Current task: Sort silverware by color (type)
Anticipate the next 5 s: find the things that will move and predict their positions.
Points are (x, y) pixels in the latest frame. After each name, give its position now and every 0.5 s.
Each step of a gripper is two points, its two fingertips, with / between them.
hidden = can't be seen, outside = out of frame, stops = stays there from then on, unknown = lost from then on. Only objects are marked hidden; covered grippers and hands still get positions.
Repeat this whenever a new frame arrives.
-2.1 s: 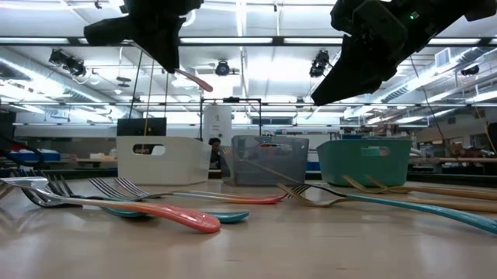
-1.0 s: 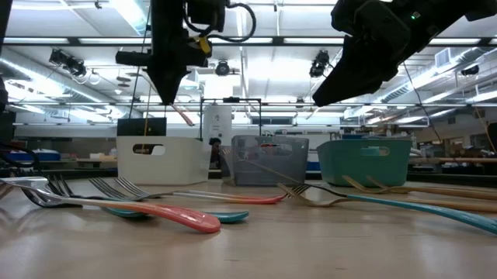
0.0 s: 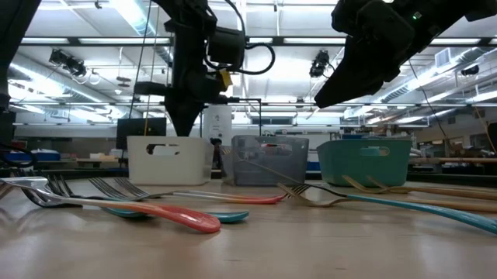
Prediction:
robot's left gripper: (184, 140)/(182, 140) (183, 153)/(181, 153) (182, 174)/(179, 174) (181, 176)/(177, 177) (183, 159)/(170, 161) (191, 121)/(179, 126) (215, 100)/(207, 105) (216, 80)/(208, 70) (208, 136)/(202, 135) (202, 185)/(196, 191) (201, 197)/(196, 201)
robot's right gripper: (317, 102)/(319, 107) (317, 99)/(319, 104) (317, 98)/(318, 104) (317, 98)/(318, 104) (316, 97)/(317, 103) (315, 96)/(317, 102) (314, 94)/(316, 101) (313, 94)/(315, 100) stops

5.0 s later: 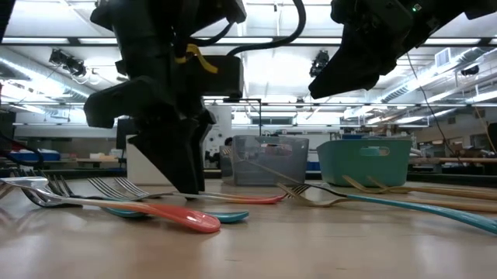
pink-handled fork: (200, 193) (202, 193) (193, 150) (192, 119) (193, 93) (192, 87) (187, 112) (179, 124) (170, 137) (162, 150) (162, 147)
robot's left gripper: (201, 197)/(196, 201) (197, 202)/(196, 203) (192, 151)/(192, 151) (199, 74)/(198, 74) (187, 74)/(187, 74) (191, 95)/(191, 95) (184, 115)/(184, 115) (172, 131)/(171, 132) (170, 147)/(170, 147) stops
robot's right gripper: (311, 91)/(313, 97) (311, 91)/(313, 97) (313, 94)/(315, 100) (313, 96)/(315, 101) (311, 92)/(312, 98) (311, 92)/(312, 98) (311, 93)/(312, 98) (310, 91)/(311, 97) (309, 91)/(310, 96) (309, 91)/(310, 96) (303, 84)/(305, 90)

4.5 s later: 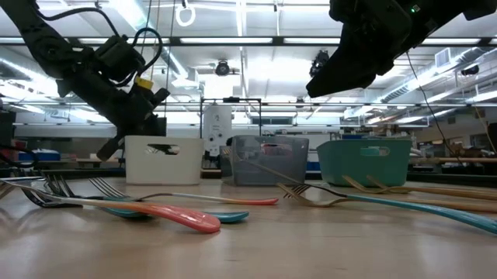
pink-handled fork: (162, 150) (162, 147) (162, 145) (170, 136) (174, 131) (175, 130) hidden hidden hidden hidden hidden
white plastic basket: (164, 160) (165, 160) (165, 160) (165, 160) (165, 160) (165, 160) (165, 160) (165, 160) (165, 160) (173, 160) (180, 160)
robot's left gripper: (170, 150)/(170, 150) (171, 149)/(170, 150) (179, 140)/(179, 140) (182, 131)/(182, 131) (178, 127)/(178, 128) (176, 129)/(176, 130) (174, 137)/(172, 138) (172, 139)/(171, 141) (177, 137)/(176, 138) (178, 134)/(177, 136) (186, 111)/(186, 113)
robot's right gripper: (309, 91)/(310, 96) (303, 84)/(305, 90) (300, 88)/(301, 93) (300, 88)/(301, 93) (297, 84)/(299, 89) stops

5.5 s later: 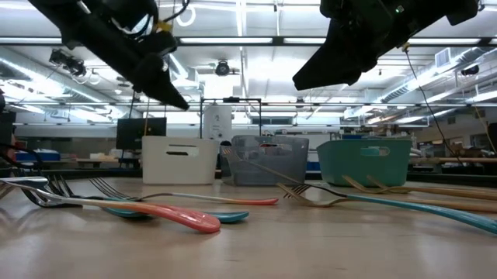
white plastic basket: (180, 160) (174, 160) (169, 160) (169, 160) (168, 160) (163, 160) (163, 160) (163, 160) (180, 160) (170, 160) (170, 160)
robot's left gripper: (187, 109)/(188, 109) (175, 147)/(174, 148) (177, 133)/(175, 134) (185, 132)/(185, 133) (154, 149)/(151, 152) (134, 153)/(124, 157) (144, 145)/(133, 149) (166, 140)/(162, 142) stops

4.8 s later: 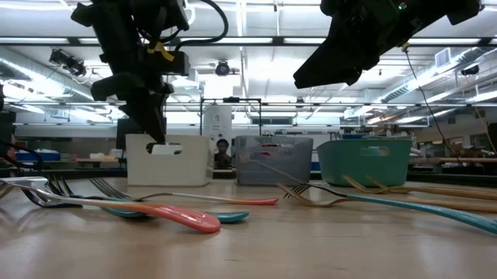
teal-handled fork: (396, 205) (396, 205) (396, 205) (396, 205) (396, 205) (396, 205) (396, 205) (393, 204) (386, 202) (379, 201) (376, 181)
robot's left gripper: (164, 142)/(164, 142) (172, 126)/(169, 129) (179, 102)/(173, 103) (172, 92)/(166, 87) (182, 71)/(175, 62) (204, 81)/(198, 79) (212, 104)/(210, 104) (210, 106)/(210, 105) (207, 110)/(206, 109) (205, 112)/(204, 112) (204, 112)/(203, 112)
robot's right gripper: (296, 79)/(297, 87) (296, 79)/(297, 87) (296, 80)/(297, 87) (297, 79)/(297, 87) (312, 119)/(311, 127) (348, 122)/(348, 132) (373, 141)/(373, 150) (365, 179)/(372, 185) (361, 206)/(367, 204) (359, 204)/(359, 204) (354, 182)/(355, 182)

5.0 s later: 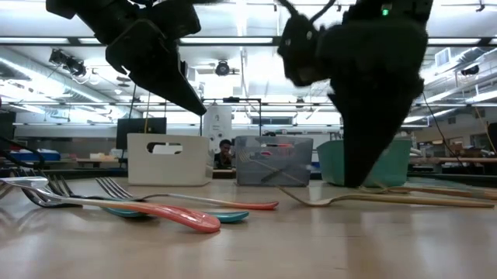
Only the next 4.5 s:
teal-handled fork: (376, 181) (349, 117) (353, 112) (357, 107) (362, 115) (367, 139) hidden hidden hidden hidden
robot's right gripper: (354, 182)/(355, 182) (342, 122)/(342, 122) (347, 86)/(348, 85) (357, 87)/(358, 87) (351, 123)/(352, 123) (353, 152)/(354, 152) (353, 159)/(356, 159) (346, 151)/(352, 152) (336, 109)/(341, 112) (339, 76)/(342, 83)

